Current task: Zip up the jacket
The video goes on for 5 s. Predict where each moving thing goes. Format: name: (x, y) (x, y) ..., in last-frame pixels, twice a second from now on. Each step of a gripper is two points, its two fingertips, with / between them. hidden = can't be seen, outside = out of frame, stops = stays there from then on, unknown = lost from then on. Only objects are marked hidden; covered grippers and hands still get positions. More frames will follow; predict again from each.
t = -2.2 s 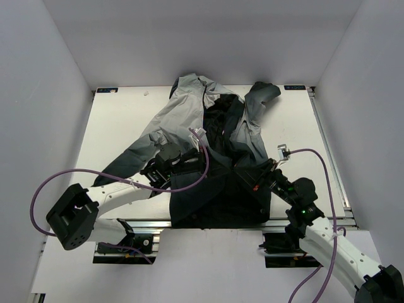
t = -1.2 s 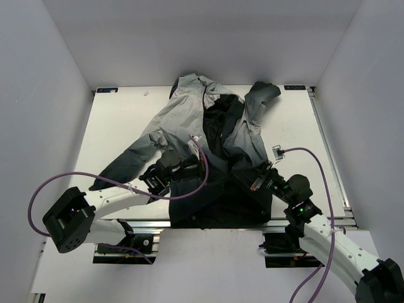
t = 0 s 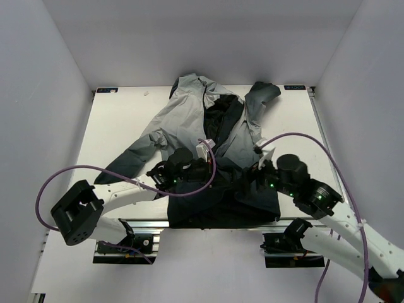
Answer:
robot's left gripper: (230, 183)/(230, 183) (227, 174)/(227, 174) (227, 177)/(227, 177) (227, 178)/(227, 178) (227, 179)/(227, 179) (227, 180)/(227, 180) (225, 185)/(225, 185) stops
robot's right gripper: (232, 183)/(247, 171) (223, 183)/(237, 168) (224, 185)/(236, 169) (228, 183)/(240, 169) (231, 178)/(240, 168) (228, 180)/(237, 171) (225, 180)/(236, 172) (224, 176)/(232, 172) (221, 184)/(228, 180) (222, 183)/(225, 181) (226, 180)/(226, 180)

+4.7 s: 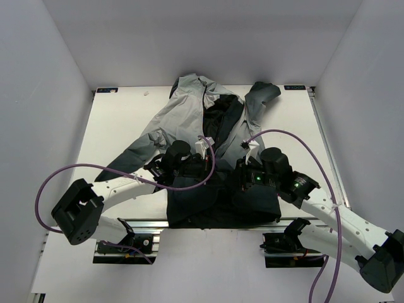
robot's left gripper: (225, 183)/(225, 183) (225, 183)/(225, 183) (225, 183)/(225, 183) (225, 183)/(225, 183) (225, 181)/(225, 181) (211, 167)/(224, 177) (215, 167)/(224, 182) (218, 166)/(224, 176) (220, 168)/(220, 168) (207, 168)/(207, 168) (206, 172)/(207, 172)
robot's right gripper: (224, 181)/(226, 181) (226, 179)/(226, 179) (227, 180)/(228, 179) (227, 180)/(227, 180) (229, 178)/(229, 178) (229, 172)/(229, 172) (225, 162)/(225, 162) (222, 162)/(222, 162) (222, 160)/(222, 160) (210, 157)/(210, 157) (209, 163)/(209, 163)

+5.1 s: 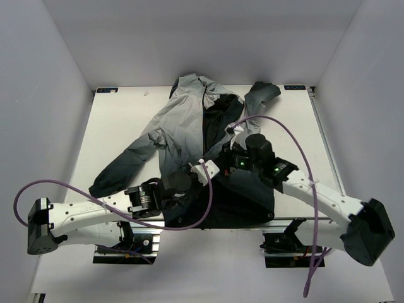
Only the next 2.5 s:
grey and black jacket: (204, 160) (205, 162) (209, 167) (208, 172) stops
robot's left gripper: (206, 173)/(207, 173) (204, 184)/(204, 184) (189, 207)/(189, 207) (174, 220)/(194, 226) (165, 174)/(187, 171) (137, 134)/(154, 124)
robot's right gripper: (210, 164)/(210, 164) (222, 135)/(222, 135) (243, 76)/(243, 76) (256, 77)/(256, 77) (253, 84)/(272, 85) (261, 129)/(280, 134)

